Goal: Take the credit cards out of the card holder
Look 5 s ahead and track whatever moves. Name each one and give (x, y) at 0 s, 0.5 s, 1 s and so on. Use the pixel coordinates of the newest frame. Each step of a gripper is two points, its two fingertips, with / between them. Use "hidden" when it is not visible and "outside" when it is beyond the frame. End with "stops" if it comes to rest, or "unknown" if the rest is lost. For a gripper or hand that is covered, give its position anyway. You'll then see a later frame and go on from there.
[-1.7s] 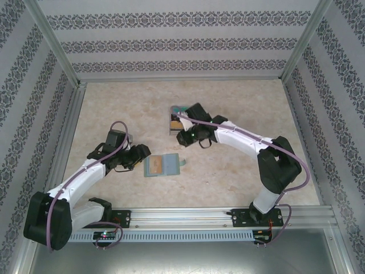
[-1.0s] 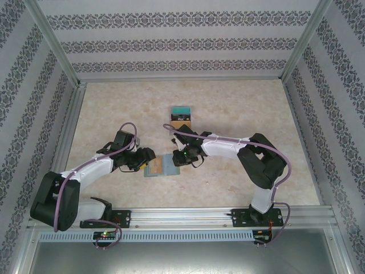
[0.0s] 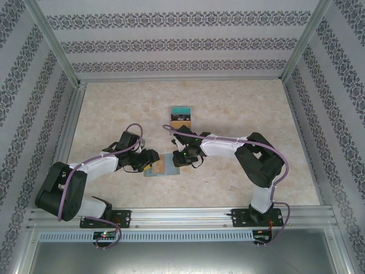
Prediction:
robot's left gripper: (152, 165)/(159, 160) (148, 162)/(155, 157) (144, 165)/(151, 160) (143, 165)/(150, 160) (148, 166)/(153, 162) (148, 165)/(153, 161) (148, 165)/(153, 161) (149, 166)/(154, 163) (150, 166)/(155, 162) (154, 162)/(158, 158) (156, 161)/(159, 157)
robot's right gripper: (176, 165)/(178, 164) (175, 163)/(177, 162) (160, 164)/(161, 163) (162, 167)/(163, 167) (162, 167)/(163, 167) (162, 167)/(163, 167) (162, 167)/(163, 167) (161, 167)/(163, 167) (162, 167)/(163, 167) (161, 167)/(163, 167) (167, 164)/(169, 164)

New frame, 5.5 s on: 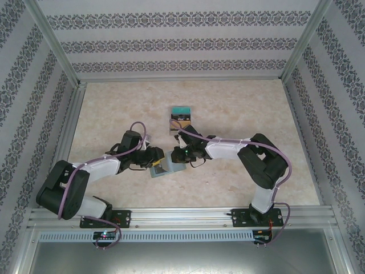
robot's right gripper: (173, 160)/(174, 160) (180, 154)/(183, 154) (175, 159)/(177, 159) (178, 162)/(179, 162) (177, 162)/(178, 162) (176, 162)/(178, 162) (178, 162)/(178, 161) (179, 160)/(180, 160) (178, 162)/(179, 162) stops

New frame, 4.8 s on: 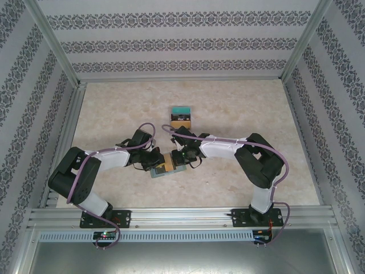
orange credit card: (169, 162) (165, 163) (160, 165) (157, 161) (164, 134) (172, 121) (184, 124) hidden hidden hidden (180, 122)
robot's left gripper: (165, 163)/(165, 163) (161, 164)/(162, 164) (154, 166)/(154, 166) (154, 160)/(154, 160) (160, 135)/(160, 135) (169, 122)/(169, 122) (179, 124)/(179, 124) (179, 124)/(180, 124) (178, 126)/(178, 127) (178, 120)/(179, 123) (178, 111)/(182, 120)
robot's right gripper: (175, 163)/(176, 163) (175, 163)/(176, 162) (175, 163)/(176, 162) (176, 149)/(180, 148) (191, 135)/(201, 136) (211, 127)/(227, 132) (218, 130)/(234, 137) (218, 131)/(234, 137) (218, 131)/(234, 138) (218, 130)/(234, 138) (212, 133)/(228, 140)

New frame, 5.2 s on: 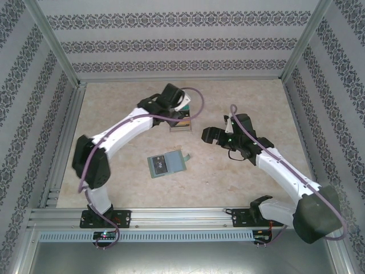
robot's left gripper: (168, 105)/(177, 116) (136, 137)/(156, 138) (147, 163)/(147, 163) (152, 165)/(153, 165) (152, 168)/(152, 168) (152, 168)/(153, 168) (152, 168)/(153, 168) (151, 169)/(151, 169) (154, 166)/(154, 165) (157, 166)/(158, 166) (158, 166)/(158, 165)
robot's right gripper: (204, 135)/(220, 140) (178, 145)/(194, 145) (167, 155)/(174, 154) (164, 161)/(169, 161) (165, 163)/(168, 163) (165, 164)/(167, 164) (166, 164)/(166, 164) (168, 163)/(168, 163) stops

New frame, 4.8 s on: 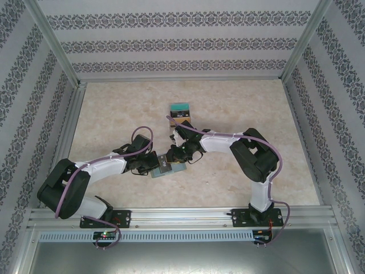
black VIP card: (164, 163) (165, 163) (173, 158) (178, 143) (181, 126) hidden hidden hidden hidden (180, 115) (180, 115)
robot's left gripper: (158, 166)/(158, 165) (158, 166)/(158, 165) (157, 166)/(157, 166) (151, 160)/(161, 156) (137, 148)/(155, 141) (128, 152)/(146, 145) (123, 158)/(141, 149) (123, 158)/(141, 150) (123, 159)/(141, 151) (124, 161)/(141, 153) (125, 162)/(142, 154)
robot's right gripper: (168, 162)/(171, 162) (169, 162)/(169, 162) (178, 157)/(178, 157) (185, 139)/(185, 139) (188, 114)/(188, 113) (182, 113)/(182, 113) (181, 116)/(181, 116) (181, 118)/(181, 114) (183, 109)/(185, 104) (182, 108)/(187, 102) (186, 99)/(204, 88)

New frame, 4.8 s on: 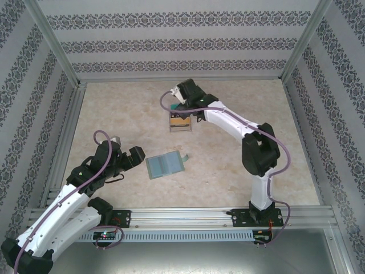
robot's left gripper: (124, 161)/(142, 153) (129, 164)/(146, 156) (147, 166)/(155, 161) (151, 167)/(158, 162) (151, 169)/(159, 164) (152, 168)/(159, 164) (150, 167)/(157, 163) (149, 169)/(156, 165) (153, 166)/(159, 162) (158, 165)/(166, 161) (162, 161)/(169, 157)
robot's right gripper: (182, 109)/(196, 94) (191, 102)/(209, 100) (179, 136)/(195, 135) (174, 157)/(181, 156) (179, 163)/(183, 163) stops

